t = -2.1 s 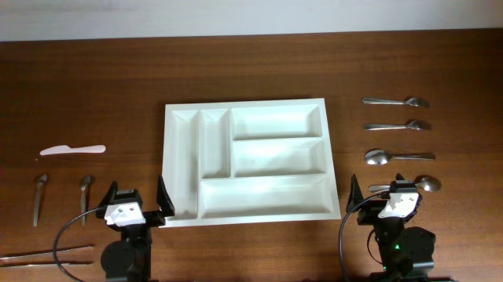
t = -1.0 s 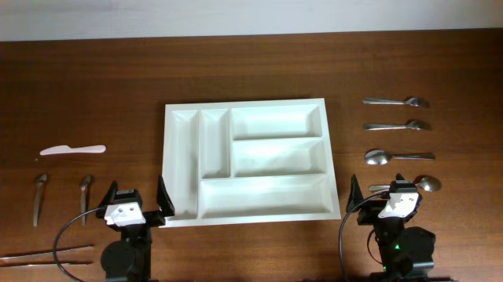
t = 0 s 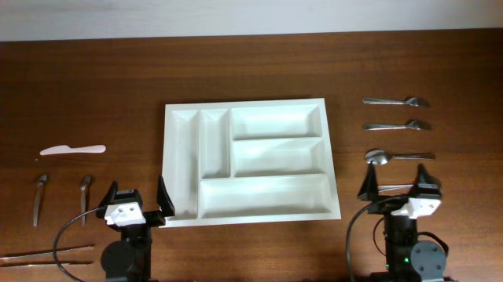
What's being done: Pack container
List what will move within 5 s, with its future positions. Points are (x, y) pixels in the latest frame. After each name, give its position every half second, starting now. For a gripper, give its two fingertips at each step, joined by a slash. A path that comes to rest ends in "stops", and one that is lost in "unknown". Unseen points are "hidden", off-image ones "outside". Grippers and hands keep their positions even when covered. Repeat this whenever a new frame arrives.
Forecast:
robot's right gripper: (376, 161)/(422, 166) (410, 161)/(465, 170) (435, 140)/(473, 179) (458, 141)/(475, 184) (441, 159)/(452, 196) (417, 162)/(427, 198) (412, 165)/(423, 200) (412, 165)/(424, 200) (414, 170)/(427, 204) (408, 172)/(421, 206) (412, 183)/(416, 192)

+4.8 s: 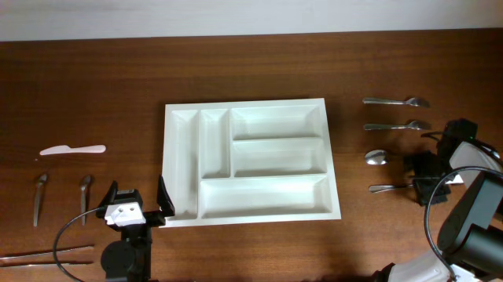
large metal spoon: (405, 186) (406, 186) (376, 145) (346, 103) (293, 114) (275, 132) stops
robot's right gripper: (409, 174)/(419, 201) (413, 186)/(414, 187) (413, 165)/(413, 165) (348, 100)/(348, 100) (298, 109)/(298, 109) (285, 109)/(290, 119) (320, 95)/(333, 125) (403, 130)/(415, 163) (391, 141)/(404, 172) (390, 135)/(403, 167) (397, 138)/(409, 170)

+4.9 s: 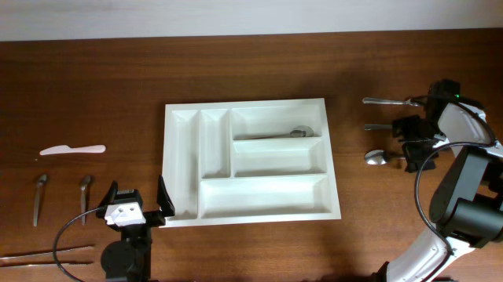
large metal spoon: (399, 157) (399, 157) (399, 157) (399, 157) (399, 157) (397, 150) (395, 142) (347, 121) (301, 110) (277, 126) (275, 125)
robot's right gripper: (397, 138)/(408, 170) (396, 141)/(409, 173) (398, 142)/(411, 174) (395, 146)/(408, 177) (395, 151)/(404, 172) (397, 158)/(398, 161) (391, 140)/(391, 141) (352, 98)/(352, 98) (292, 109)/(293, 109) (280, 98)/(294, 129) (383, 92)/(393, 125)

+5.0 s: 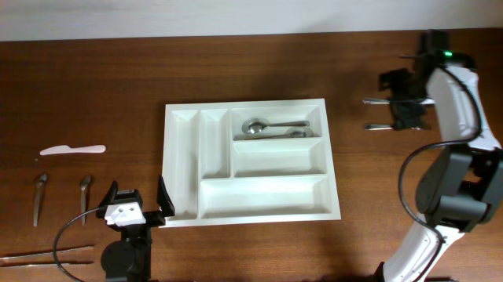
metal fork: (398, 126) (398, 126) (398, 126) (398, 127) (398, 129) (397, 130) (393, 127) (374, 113) (330, 122) (299, 131) (287, 150)
robot's right gripper: (383, 92)/(393, 125) (400, 110)/(413, 141) (397, 115)/(409, 145) (400, 117)/(412, 147) (398, 122)/(411, 151) (404, 129)/(407, 136) (400, 129)/(400, 129) (378, 109)/(378, 109) (336, 124)/(337, 124) (305, 128)/(306, 129) (296, 150)/(296, 152)

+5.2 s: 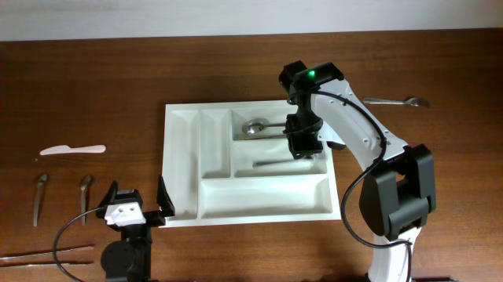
metal fork: (396, 102) (396, 102) (396, 102) (396, 102) (396, 102) (396, 102) (396, 102) (396, 102) (396, 103) (397, 107) (400, 122)
robot's right gripper: (296, 154)/(297, 158) (297, 136)/(305, 159) (366, 78)/(385, 108) (408, 66)/(424, 97) (408, 60)/(415, 74) (402, 57)/(402, 57) (392, 75)/(392, 75) (398, 88)/(398, 89) (396, 95)/(397, 95) (395, 101)/(395, 101) (398, 119)/(399, 120)

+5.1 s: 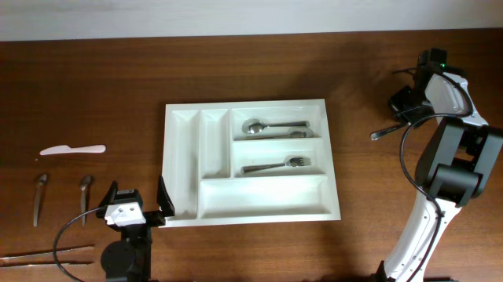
metal fork: (401, 126) (401, 126) (401, 126) (401, 126) (401, 126) (401, 126) (401, 126) (401, 127) (402, 130) (403, 124) (370, 110)
robot's right gripper: (399, 120)/(400, 120) (419, 80)/(431, 89) (432, 90)/(459, 113) (408, 123)/(432, 149) (401, 115)/(424, 141) (396, 112)/(415, 140) (397, 115)/(415, 143) (402, 120)/(412, 134) (407, 129)/(407, 129) (406, 121)/(406, 121) (332, 116)/(332, 117)

